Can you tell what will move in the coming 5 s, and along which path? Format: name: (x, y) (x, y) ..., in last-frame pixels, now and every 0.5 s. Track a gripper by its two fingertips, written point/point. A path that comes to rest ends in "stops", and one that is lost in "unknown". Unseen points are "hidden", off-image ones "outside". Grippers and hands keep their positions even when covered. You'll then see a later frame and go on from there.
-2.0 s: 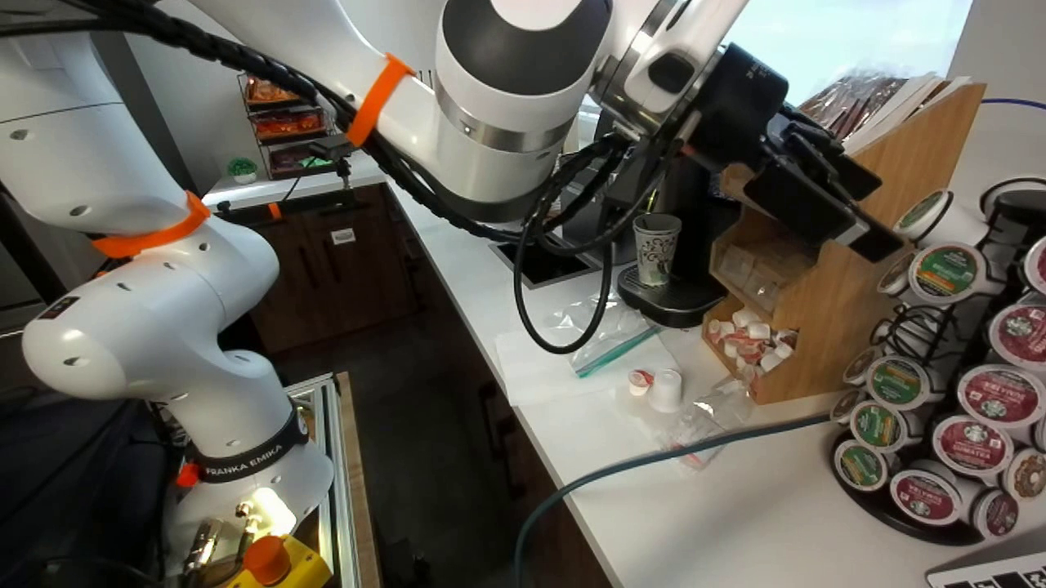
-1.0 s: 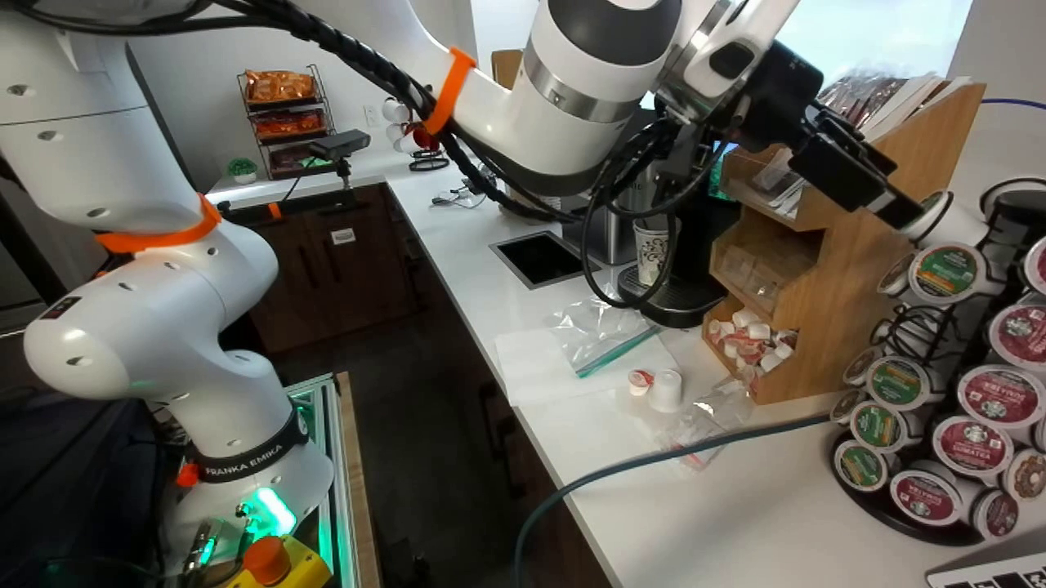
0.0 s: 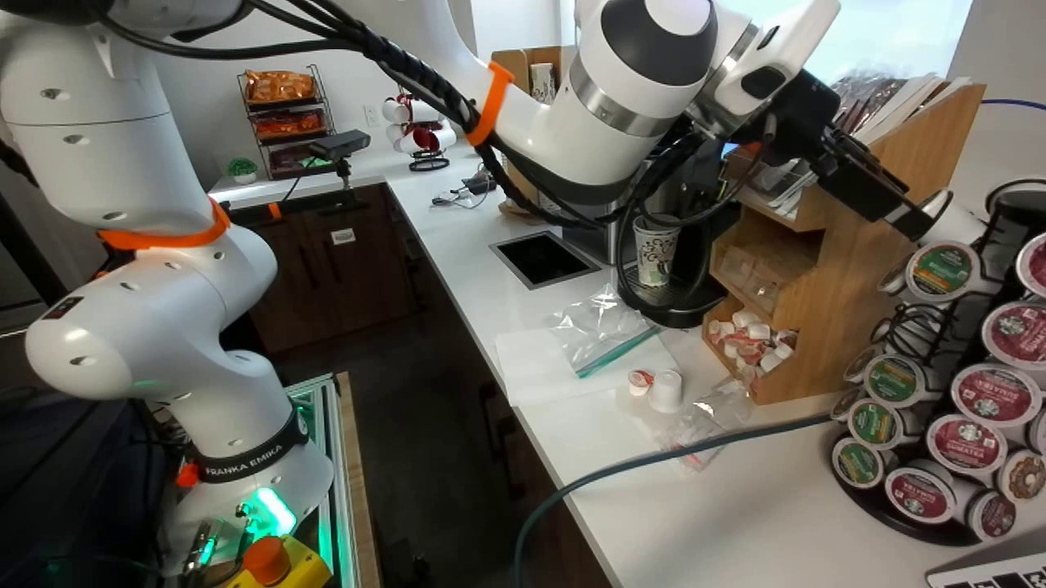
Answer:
white coffee pod with green lid: (951, 222) (955, 216) (956, 212) (953, 210) (949, 208) (940, 205) (831, 302) (774, 393) (766, 410) stops
gripper: (924, 226)/(900, 197) (927, 222)/(910, 204) (922, 216)/(918, 212) (915, 209)/(914, 208) (901, 206)/(901, 206) (899, 203)/(898, 202) (888, 176)/(888, 176) (883, 183)/(881, 181) (821, 265)/(807, 235) (731, 334)/(718, 287) (671, 327)/(660, 286)

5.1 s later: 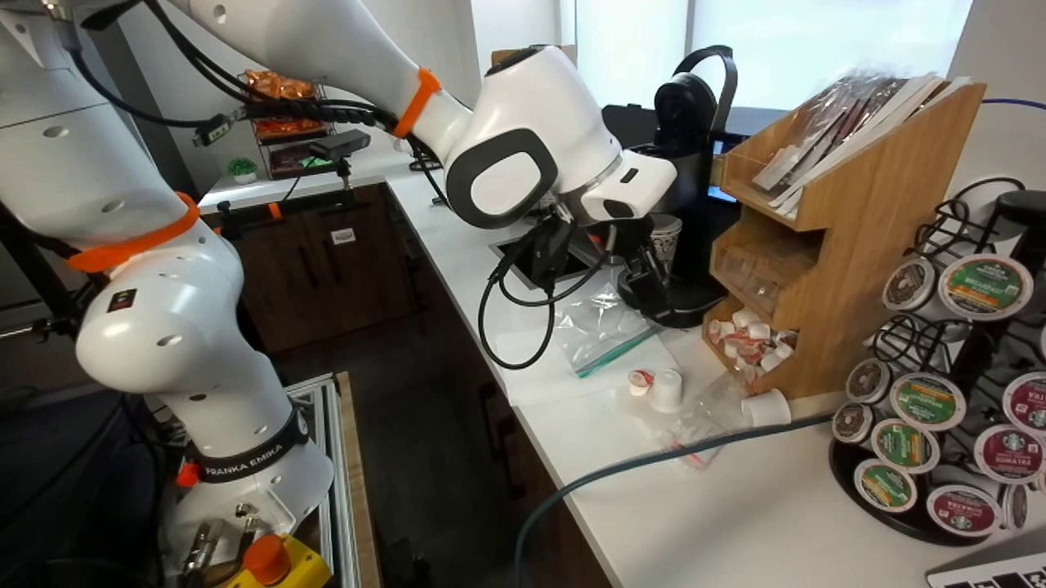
gripper: (671, 321)/(659, 281) (666, 328)/(654, 288) (654, 350)/(643, 311) (656, 359)/(643, 320) (658, 368)/(644, 327) (666, 381)/(651, 337) (675, 387)/(659, 342) (678, 408)/(666, 358) (680, 433)/(671, 380) (695, 428)/(687, 373) (673, 440)/(685, 388)

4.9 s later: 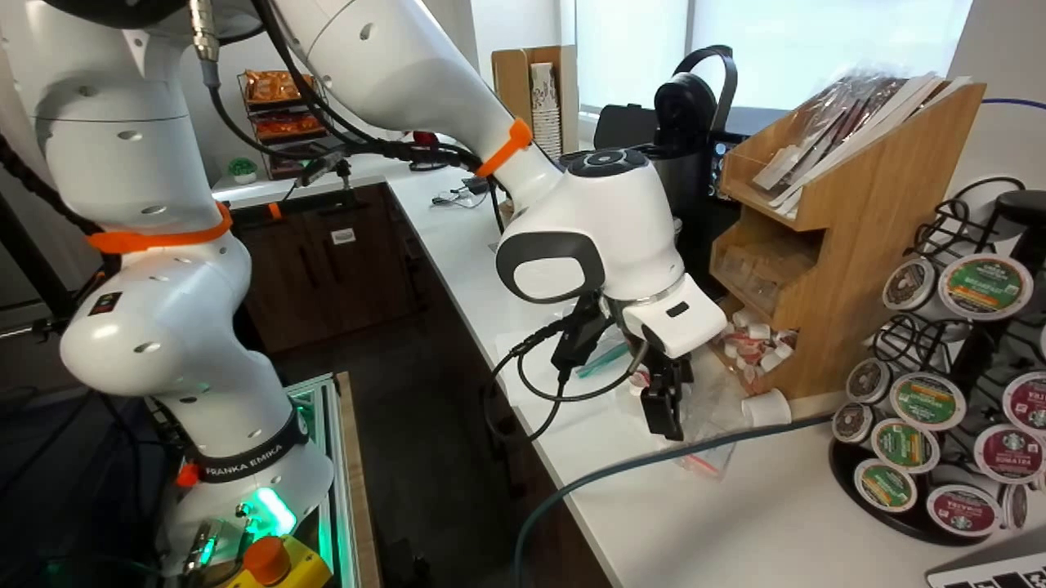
white coffee pod with brown lid: (673, 402) (672, 400) (672, 400) (672, 400) (672, 400) (672, 400) (672, 400) (672, 400) (675, 400) (675, 380) (661, 349)
gripper: (675, 437)/(684, 384) (655, 407)/(684, 364) (643, 372)/(680, 338) (639, 375)/(683, 344) (637, 374)/(694, 357) (638, 383)/(698, 372) (638, 387)/(696, 379) (645, 392)/(697, 385) (659, 394)/(691, 390) (658, 377)/(689, 370) (641, 350)/(665, 335)

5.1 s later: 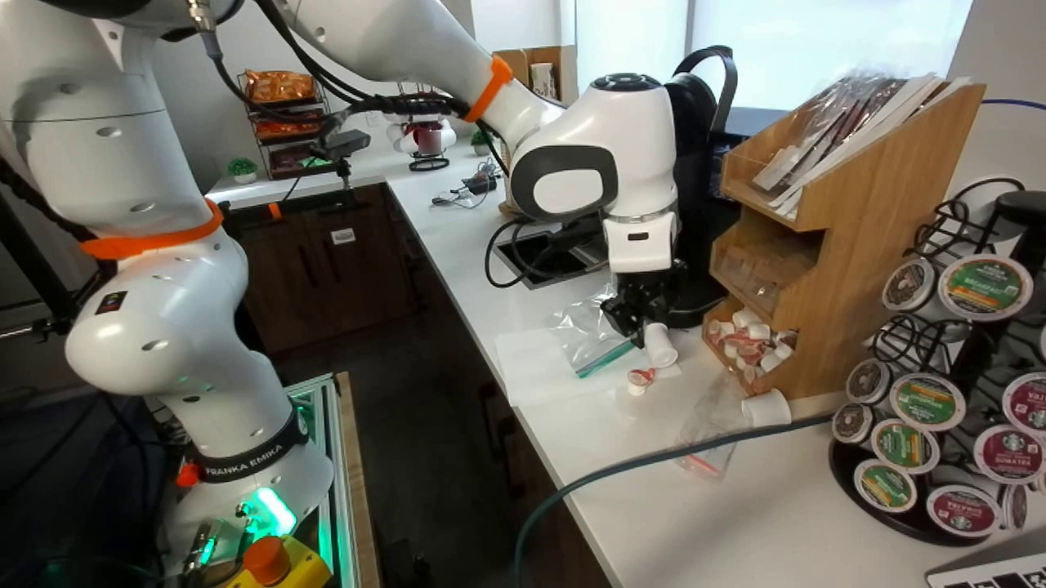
white coffee pod with brown lid: (659, 345) (654, 332) (650, 319) (644, 303) (625, 237) (614, 190) (613, 162) (613, 154) (610, 151) (596, 135) (612, 140)
gripper: (639, 346)/(661, 330) (622, 320)/(636, 301) (622, 322)/(636, 302) (628, 310)/(638, 290) (613, 240)/(614, 219) (591, 193)/(589, 171) (594, 167)/(593, 142) (598, 161)/(599, 137) (595, 152)/(594, 128) (580, 140)/(576, 116) (601, 144)/(596, 122)

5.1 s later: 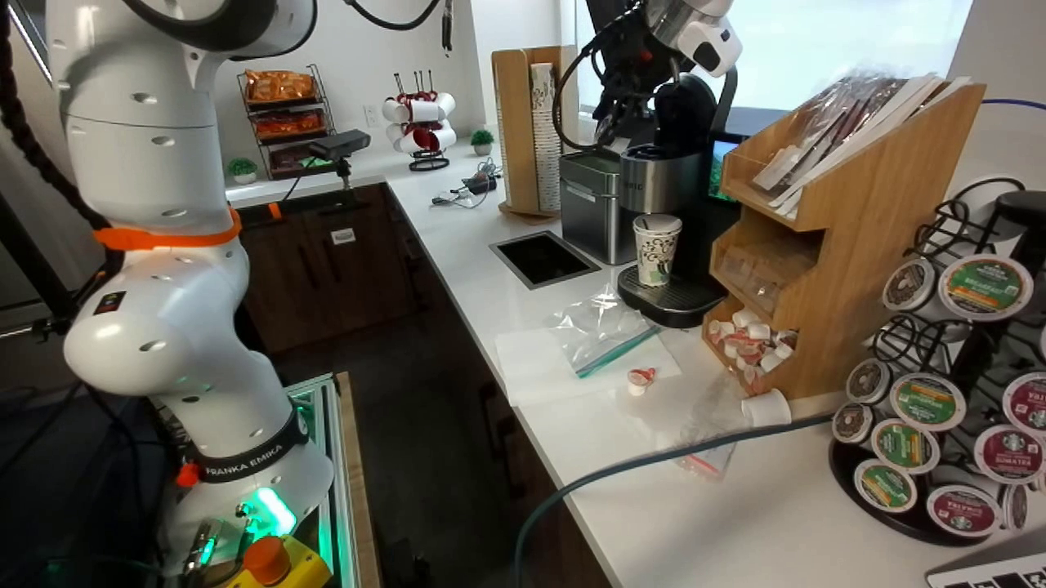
white coffee pod with brown lid: (615, 140) (622, 151) (626, 154) (627, 151) (629, 149) (638, 136) (633, 121) (633, 112) (639, 113) (651, 108) (660, 107)
gripper: (604, 147)/(598, 125) (618, 162)/(604, 147) (623, 154)/(600, 148) (624, 154)/(600, 148) (632, 152)/(607, 149) (646, 132)/(615, 139) (647, 112)/(614, 121) (652, 108)/(622, 116) (658, 104)/(629, 112) (663, 97)/(641, 102) (676, 95)/(660, 98)

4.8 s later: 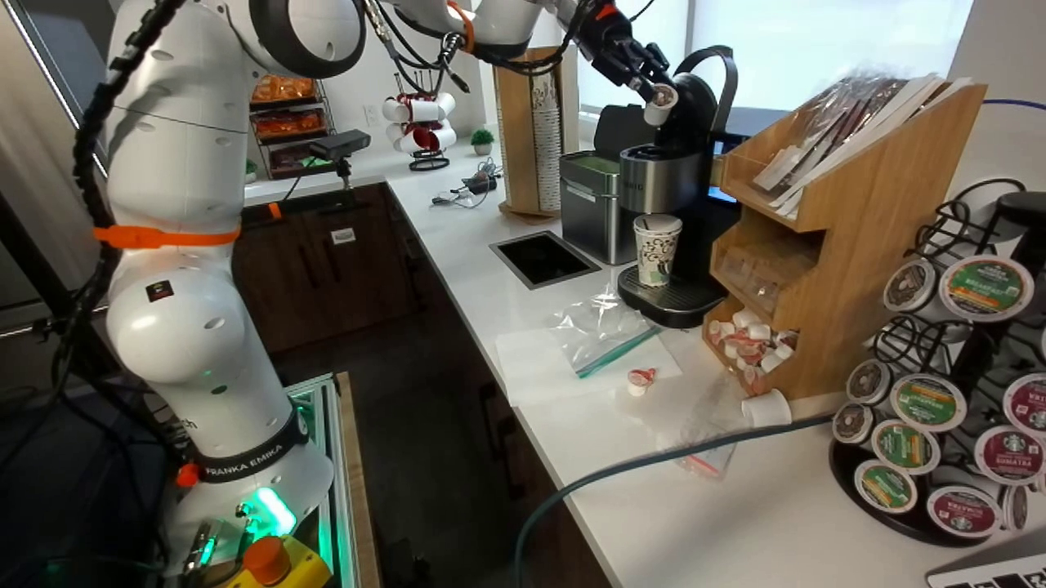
white coffee pod with brown lid: (660, 105) (660, 111) (656, 119) (653, 130) (653, 136) stops
gripper: (674, 91)/(655, 95) (674, 97)/(660, 100) (669, 105)/(655, 106) (666, 117)/(651, 116) (667, 125)/(653, 124) (668, 124)/(654, 124) (668, 123)/(654, 123) (663, 124)/(649, 125) (663, 123)/(649, 125) (665, 125)/(650, 126) (668, 131)/(653, 132)

